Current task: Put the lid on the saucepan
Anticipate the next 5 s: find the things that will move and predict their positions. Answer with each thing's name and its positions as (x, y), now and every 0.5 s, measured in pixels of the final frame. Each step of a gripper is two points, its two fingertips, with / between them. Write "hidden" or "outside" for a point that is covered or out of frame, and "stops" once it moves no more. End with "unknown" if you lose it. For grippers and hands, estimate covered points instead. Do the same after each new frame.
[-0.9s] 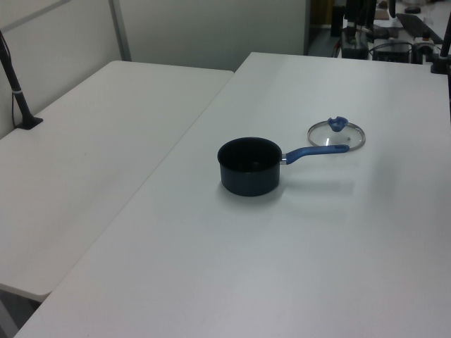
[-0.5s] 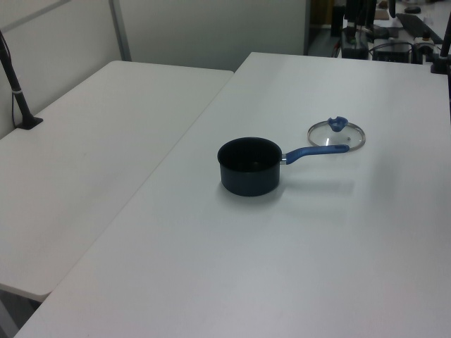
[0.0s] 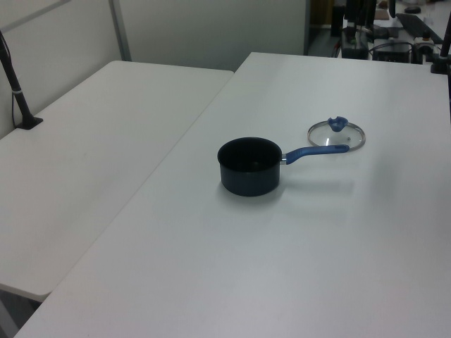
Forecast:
glass lid with blue knob: (337, 134) (337, 134) (337, 134) (337, 134) (337, 134) (337, 134) (337, 134) (339, 131) (324, 108) (296, 90) (266, 106)
gripper: (360, 26)/(351, 37) (360, 27)/(351, 37) (365, 33)/(368, 47) (363, 68)/(364, 82) (353, 102)/(352, 116) (341, 114)/(339, 129) (333, 128)/(332, 137) (334, 130)/(333, 137) (325, 108)/(323, 115) (295, 85)/(290, 92) (265, 100)/(259, 106)

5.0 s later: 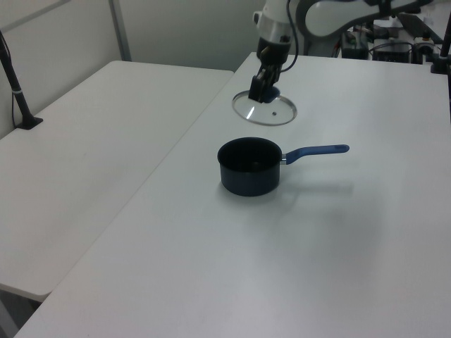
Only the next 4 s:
glass lid with blue knob: (265, 107) (249, 134) (244, 148) (243, 153) (246, 153) stops
gripper: (264, 101)/(258, 107) (247, 128)/(241, 134) (242, 143)/(237, 150) (240, 148)/(235, 155) (242, 149)/(236, 158) (250, 146)/(240, 163) (268, 111)/(255, 127) (322, 64)/(308, 80) (342, 54)/(330, 68)

